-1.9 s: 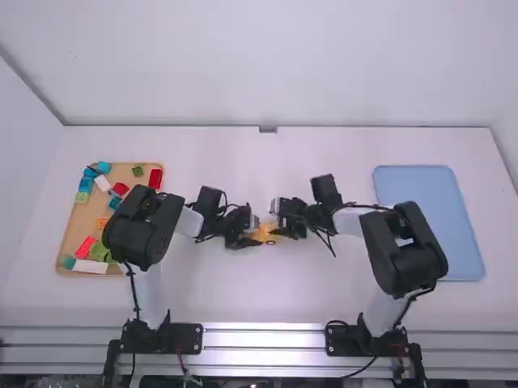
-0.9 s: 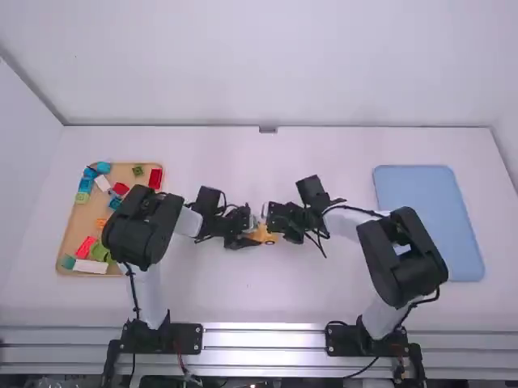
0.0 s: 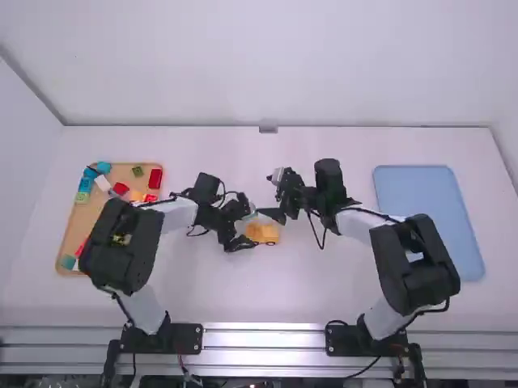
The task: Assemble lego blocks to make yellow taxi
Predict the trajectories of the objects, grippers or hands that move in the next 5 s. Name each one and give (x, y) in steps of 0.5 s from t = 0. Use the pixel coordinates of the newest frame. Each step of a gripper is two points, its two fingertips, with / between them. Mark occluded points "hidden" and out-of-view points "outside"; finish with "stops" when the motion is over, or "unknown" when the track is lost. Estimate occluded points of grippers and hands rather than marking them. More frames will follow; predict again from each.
robot's left gripper: (249, 219)/(255, 245) (197, 176)/(220, 199) (113, 190)/(148, 182) (86, 225)/(112, 196) (82, 214)/(107, 187) (110, 187)/(136, 167) (130, 181)/(157, 166) (123, 201)/(143, 181) (138, 198)/(148, 182) (140, 203)/(148, 187) (136, 202)/(145, 185)
robot's right gripper: (257, 209)/(266, 179) (246, 201)/(254, 170) (211, 200)/(214, 163) (187, 204)/(187, 164) (171, 197)/(169, 160) (171, 187)/(172, 150) (177, 182)/(180, 146) (179, 178)/(184, 143) stops

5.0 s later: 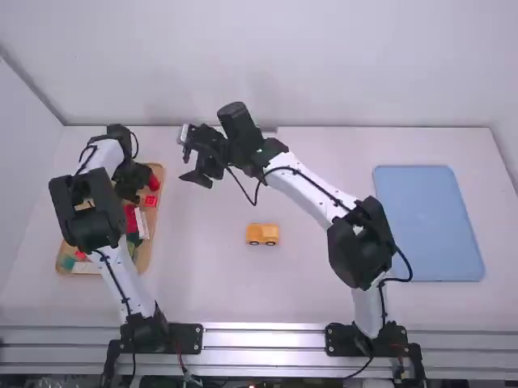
small bright red square brick: (151, 200) (151, 200) (151, 199) (140, 176) (129, 186) (103, 227) (95, 229) hidden hidden hidden hidden
robot's left gripper: (136, 202)/(145, 185) (141, 206)/(146, 192) (142, 204)/(145, 198) (127, 174)/(131, 166) (117, 185)/(121, 177) (91, 221)/(100, 189) (124, 198)/(134, 168) (131, 195)/(146, 169) (136, 199)/(146, 179) (139, 199)/(147, 182) (141, 202)/(146, 191)
robot's right gripper: (182, 177)/(188, 142) (182, 178)/(188, 143) (183, 175)/(191, 141) (202, 162)/(210, 133) (216, 169)/(220, 142) (212, 175)/(214, 146) (211, 172)/(213, 143) stops

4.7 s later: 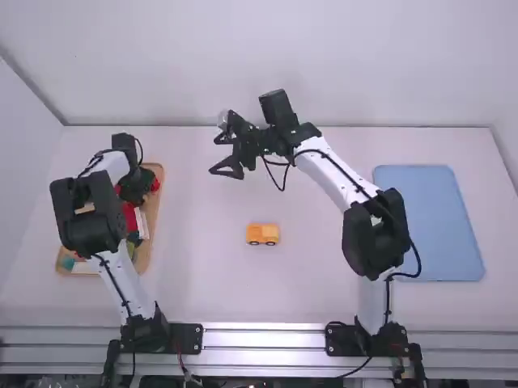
small yellow lego block: (143, 197) hidden hidden hidden (200, 156) (257, 163) (266, 169) (271, 174) stops
robot's left gripper: (141, 203)/(148, 187) (143, 199)/(145, 193) (139, 196)/(141, 191) (155, 161)/(159, 157) (201, 162)/(207, 160) (256, 170)/(261, 172) (265, 170)/(270, 174) (269, 178)/(274, 183) (269, 179)/(274, 184) (268, 180)/(273, 184) (248, 172)/(277, 186)
robot's right gripper: (211, 171)/(215, 142) (211, 171)/(215, 142) (215, 165)/(222, 140) (237, 163)/(256, 143) (258, 159)/(284, 138) (265, 181)/(282, 159) (275, 174)/(291, 163) (267, 177)/(281, 167) (261, 179)/(272, 171) (261, 177)/(267, 173) (265, 173)/(272, 170)

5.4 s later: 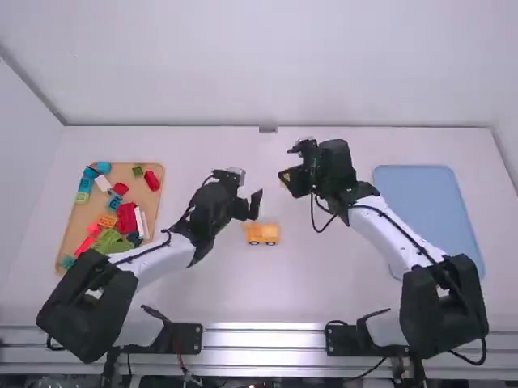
small yellow lego block: (287, 179) (262, 174) (229, 213) (228, 232) stops
robot's left gripper: (230, 182)/(261, 191) (157, 188)/(197, 185) (98, 221)/(139, 201) (100, 223)/(139, 202) (102, 222)/(141, 201) (110, 216)/(149, 199) (140, 199)/(181, 193) (192, 179)/(227, 187) (237, 197)/(252, 223) (236, 200)/(247, 228) (229, 215)/(235, 244)
robot's right gripper: (279, 174)/(287, 171) (254, 169)/(260, 164) (217, 215)/(220, 207) (224, 235)/(224, 227) (224, 237)/(225, 221) (228, 244)/(230, 215) (231, 195)/(242, 167) (257, 190)/(280, 166) (280, 198)/(303, 178) (279, 198)/(299, 176) (278, 197)/(298, 175)

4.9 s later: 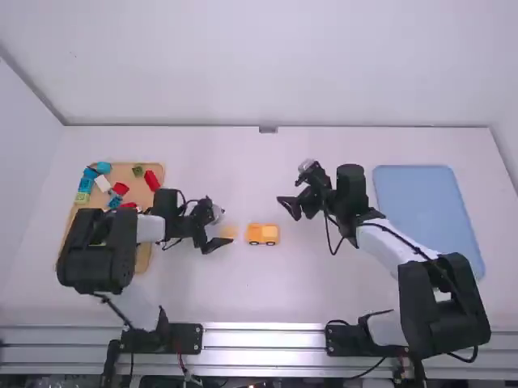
small yellow lego block: (228, 233) (230, 232) (231, 232) (232, 231) (235, 224) (246, 228) (251, 230) (254, 230) (255, 230) (257, 231) (260, 233)
robot's left gripper: (226, 212)/(233, 240) (231, 220)/(235, 242) (230, 224)/(233, 240) (232, 230)/(234, 239) (235, 220)/(237, 228) (252, 227)/(253, 236) (254, 225)/(254, 234) (254, 227)/(254, 236) (254, 225)/(254, 234) (256, 227)/(256, 236) (257, 229)/(257, 238)
robot's right gripper: (278, 198)/(298, 176) (278, 197)/(298, 175) (278, 197)/(298, 174) (275, 199)/(295, 175) (279, 223)/(295, 197) (276, 250)/(284, 219) (265, 246)/(267, 216) (264, 250)/(264, 220) (261, 249)/(261, 224) (261, 244)/(262, 227) (262, 244)/(262, 227)

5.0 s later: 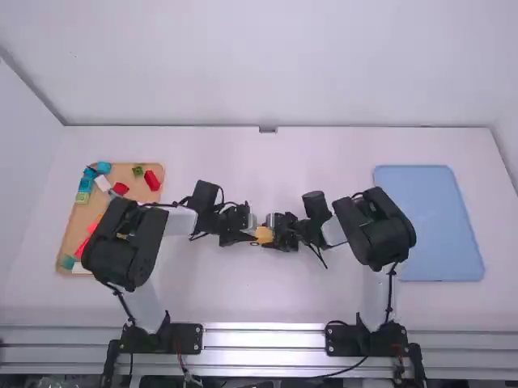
robot's left gripper: (257, 229)/(257, 238) (257, 228)/(257, 237) (257, 226)/(257, 238) (257, 225)/(257, 239) (258, 220)/(257, 243) (249, 208)/(250, 239) (252, 225)/(252, 228) (259, 233)/(259, 233) (260, 233)/(260, 233) (260, 231)/(260, 231) (242, 199)/(248, 222)

